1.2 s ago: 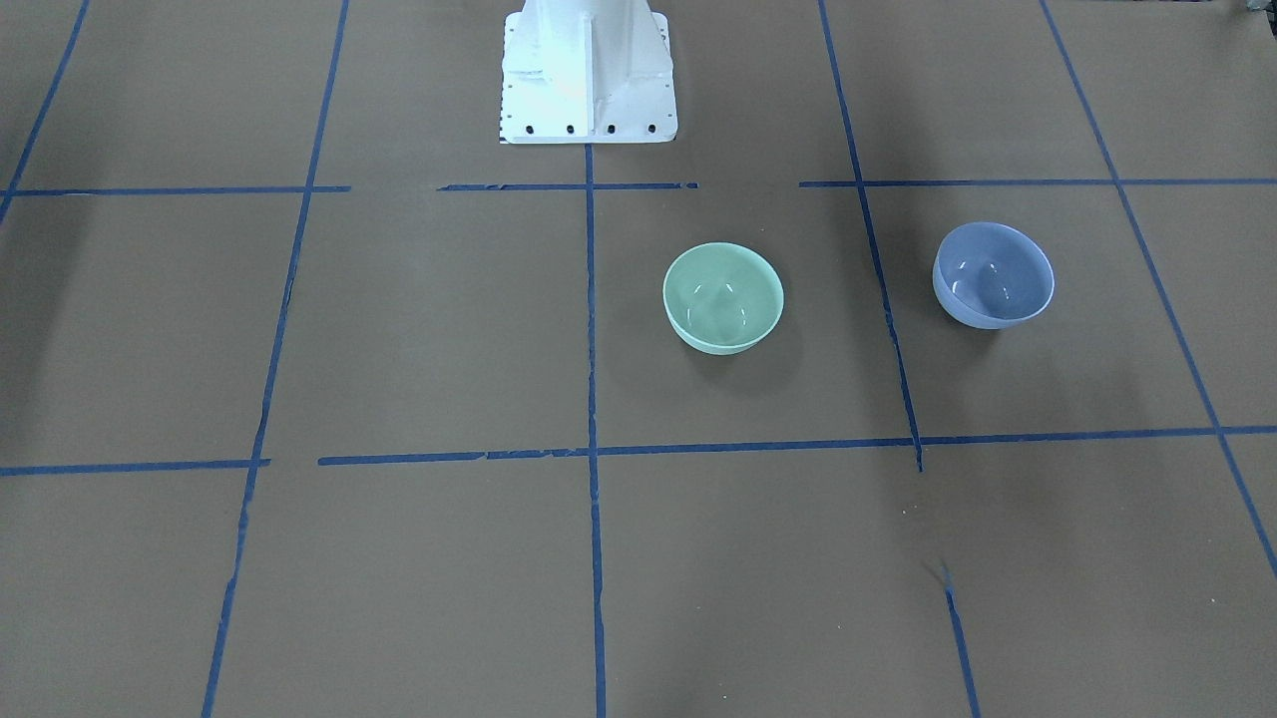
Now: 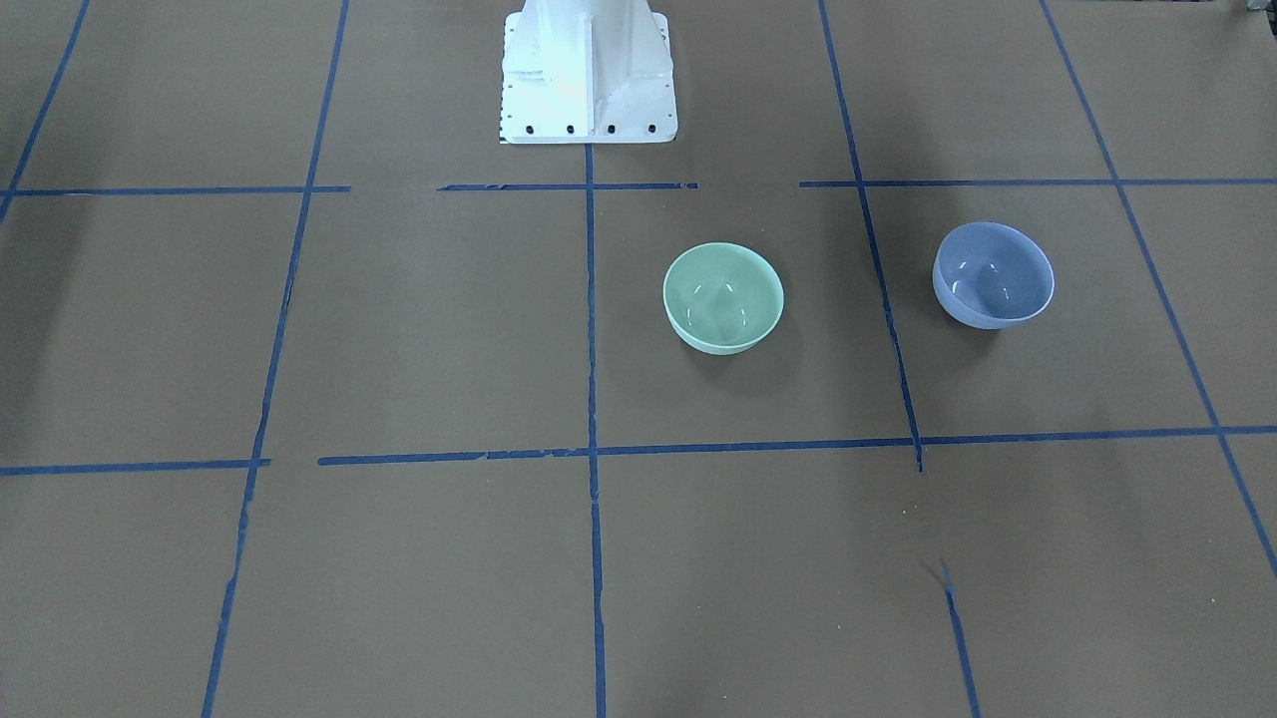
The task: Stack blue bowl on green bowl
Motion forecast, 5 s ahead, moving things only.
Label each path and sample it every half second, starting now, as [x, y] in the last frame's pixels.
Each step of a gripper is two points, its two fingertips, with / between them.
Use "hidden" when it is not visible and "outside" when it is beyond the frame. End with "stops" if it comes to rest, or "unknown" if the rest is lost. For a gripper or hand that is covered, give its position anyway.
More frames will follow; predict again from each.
blue bowl: [994, 275] [994, 275] [994, 276] [994, 279] [994, 283] [919, 274] [832, 264] [744, 253] [726, 262] [725, 276] [724, 285]
robot's left gripper: outside/[1264, 215] [1198, 264]/[1130, 263] [1088, 271]/[1030, 275] [1060, 279]/[1028, 282] [1041, 278]/[1038, 278] [1024, 248]/[1021, 248] [899, 233]/[897, 234] [777, 232]/[775, 233] [771, 256]/[768, 257] [769, 261]/[766, 262] [770, 260]/[761, 266]

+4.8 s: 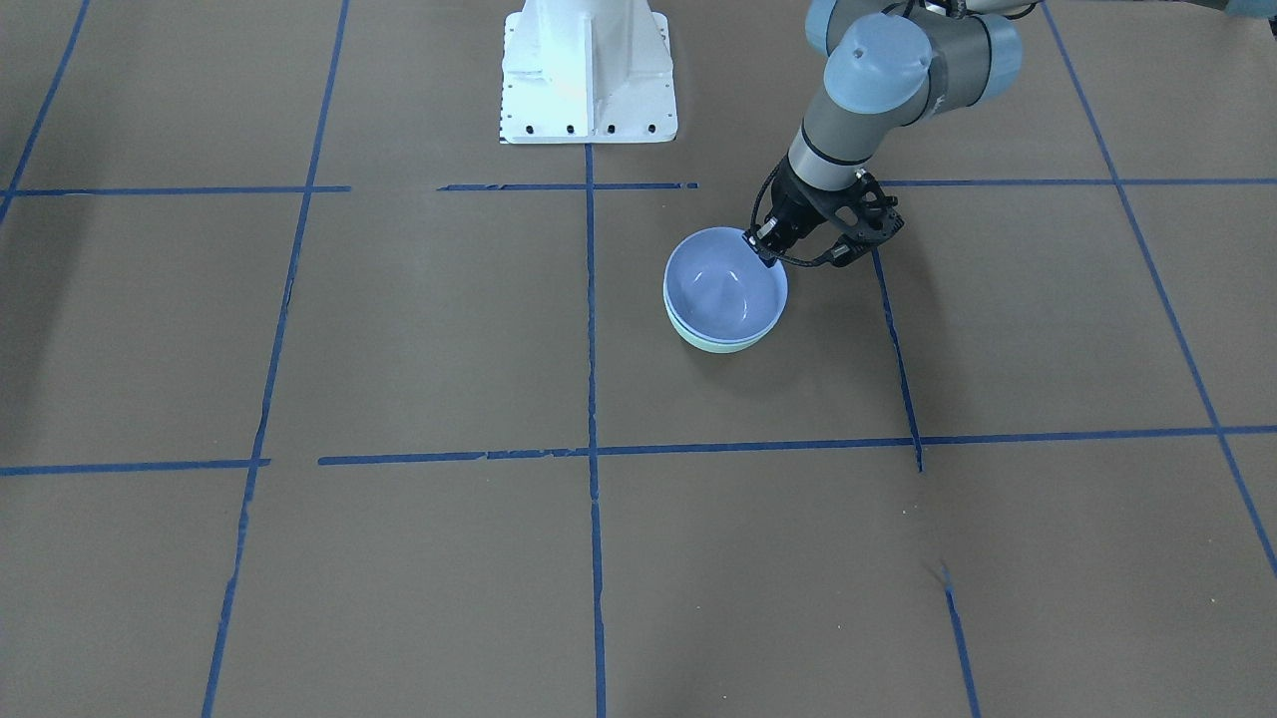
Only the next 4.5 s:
robot's left gripper: [767, 264]/[765, 265] [793, 241]/[754, 260] [961, 247]/[896, 258] [1214, 239]/[1135, 232] outside outside stops

